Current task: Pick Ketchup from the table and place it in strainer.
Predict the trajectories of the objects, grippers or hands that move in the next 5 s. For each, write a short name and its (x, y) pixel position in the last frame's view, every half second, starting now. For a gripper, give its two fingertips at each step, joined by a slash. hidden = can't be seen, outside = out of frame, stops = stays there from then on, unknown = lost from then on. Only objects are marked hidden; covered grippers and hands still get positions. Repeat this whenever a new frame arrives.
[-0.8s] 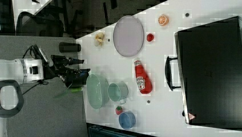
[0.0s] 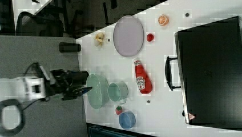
red ketchup bottle: (143, 78) (143, 78) (143, 78) (142, 77) (142, 76) (141, 75) (122, 72) (103, 70) (95, 74) (92, 83) (89, 91)
black two-finger gripper: (83, 91)/(92, 88) (101, 86)/(108, 85) (120, 82)/(125, 81) (133, 80)/(135, 80) (139, 80)/(138, 80) (145, 80)/(140, 80) (126, 78)/(121, 78) (107, 76)/(103, 76) (98, 81)/(95, 81) (95, 89)/(92, 90) (92, 97)/(90, 97)

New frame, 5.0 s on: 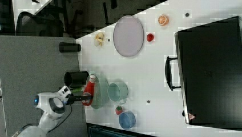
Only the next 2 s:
red ketchup bottle: (89, 91) (94, 91) (98, 91) stops
black two-finger gripper: (92, 98)/(90, 98) (88, 96)/(90, 95) (84, 94)/(89, 92) (78, 91)/(85, 89) (74, 89)/(82, 87)

